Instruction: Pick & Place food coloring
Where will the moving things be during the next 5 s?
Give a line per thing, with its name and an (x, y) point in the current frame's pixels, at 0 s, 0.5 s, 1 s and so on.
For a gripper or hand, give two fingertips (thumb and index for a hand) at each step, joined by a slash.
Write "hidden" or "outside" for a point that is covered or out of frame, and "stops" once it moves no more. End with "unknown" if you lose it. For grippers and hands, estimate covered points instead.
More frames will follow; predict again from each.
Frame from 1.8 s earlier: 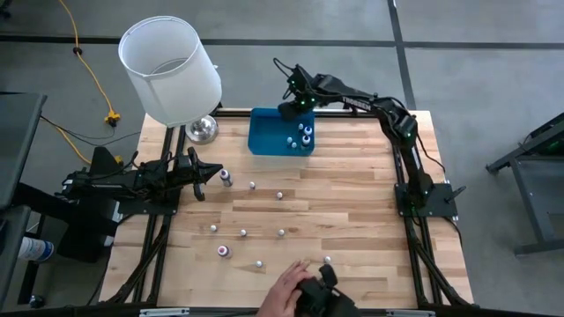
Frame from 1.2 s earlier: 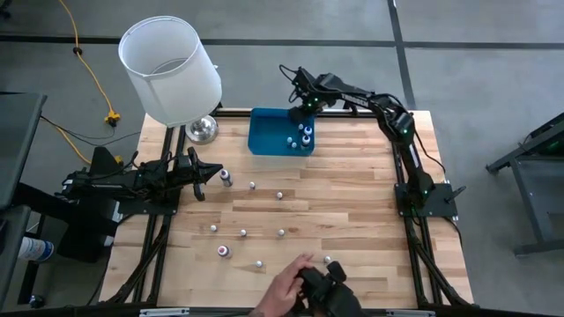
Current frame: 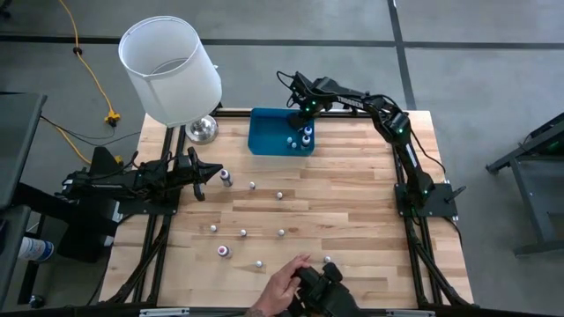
robot's right gripper: (301, 123)/(306, 121) (296, 114)/(302, 110) (301, 129)/(305, 123) (331, 190)/(332, 182) (351, 234)/(352, 226) (353, 252)/(354, 244) (336, 257)/(339, 250) (330, 262)/(332, 253) stops

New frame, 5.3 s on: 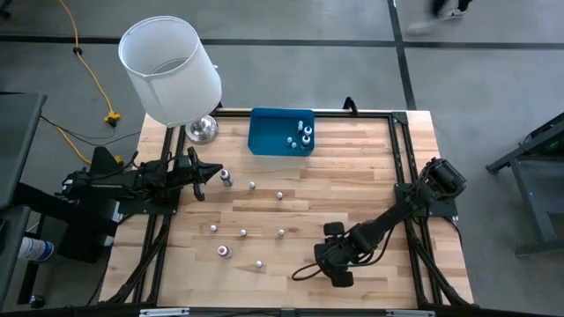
human hand: outside outside outside outside outside outside (271, 315)/(282, 314) (274, 313)/(286, 304) (278, 307)/(290, 292) (282, 299)/(292, 283) (285, 293)/(294, 277)
robot's right gripper: (328, 264)/(327, 255) (327, 264)/(326, 255) (328, 264)/(327, 258) (326, 261)/(326, 258) (311, 234)/(311, 230) (294, 171)/(295, 167) (276, 121)/(278, 118) (272, 117)/(274, 116) (286, 117)/(289, 116) (290, 115)/(293, 114) (291, 121)/(294, 120)

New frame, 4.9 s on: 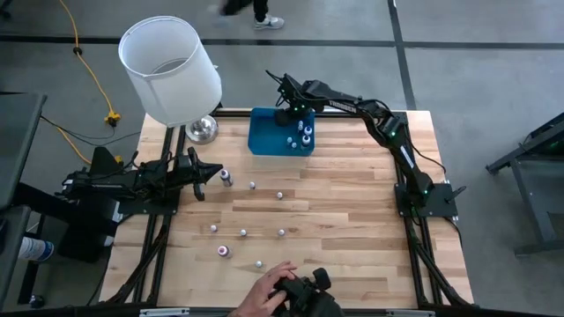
human hand: (285, 293)/(294, 276) (285, 294)/(294, 277) (284, 294)/(293, 277) (285, 293)/(294, 277) (288, 295)/(296, 278) (297, 310)/(314, 297) outside outside outside outside outside
robot's right gripper: (292, 119)/(295, 118) (293, 124)/(296, 123) (292, 126)/(296, 124) (292, 125)/(296, 123) (291, 124)/(296, 121) (294, 110)/(298, 106) (297, 131)/(299, 125) (308, 181)/(307, 174) (314, 213)/(311, 206) (285, 202)/(284, 195) (282, 201)/(279, 188)

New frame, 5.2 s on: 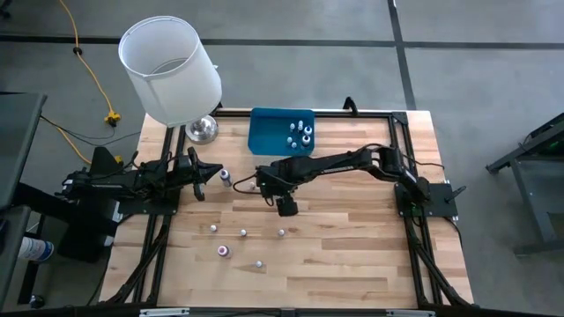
robot's right gripper: (279, 201)/(277, 188) (280, 200)/(278, 189) (281, 198)/(280, 192) (281, 197)/(281, 193) (279, 199)/(278, 192) (278, 197)/(277, 193) (279, 198)/(278, 192) (280, 198)/(279, 192) (280, 197)/(280, 194) (272, 179)/(272, 175) (272, 136)/(273, 133)

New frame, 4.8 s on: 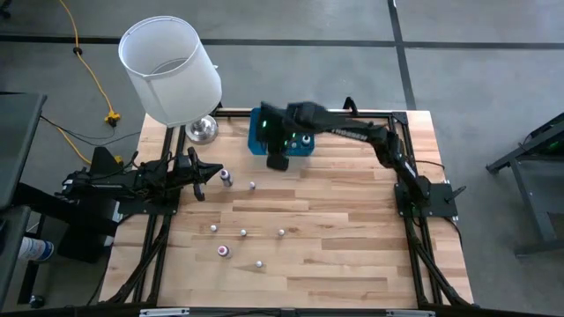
human hand: outside (289, 315)/(300, 308) (299, 292)/(309, 278) (293, 284)/(303, 270) (286, 276)/(295, 262) (285, 276)/(293, 263) (285, 276)/(293, 262) (285, 276)/(293, 262) (286, 276)/(294, 262) (292, 282)/(300, 266) (293, 304)/(302, 293)
robot's right gripper: (270, 151)/(270, 148) (281, 115)/(283, 113) (292, 115)/(294, 113) (294, 115)/(296, 114) (287, 114)/(289, 113) (292, 118)/(294, 117) (294, 122)/(296, 120) (295, 122)/(298, 120) (293, 122)/(297, 118) (291, 114)/(296, 109) (282, 115)/(286, 109)

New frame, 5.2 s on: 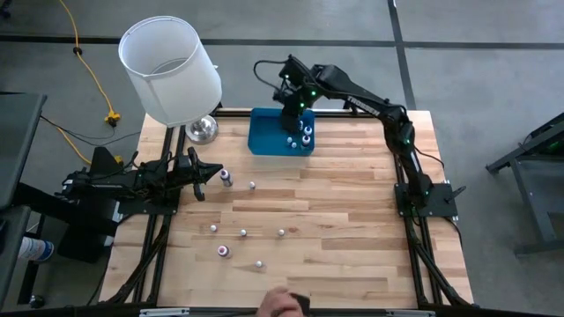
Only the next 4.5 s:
robot's right gripper: (278, 124)/(280, 117) (275, 156)/(274, 147) (287, 187)/(283, 179) (277, 195)/(280, 188) (260, 192)/(262, 185) (257, 186)/(257, 178) (252, 189)/(253, 181) stops

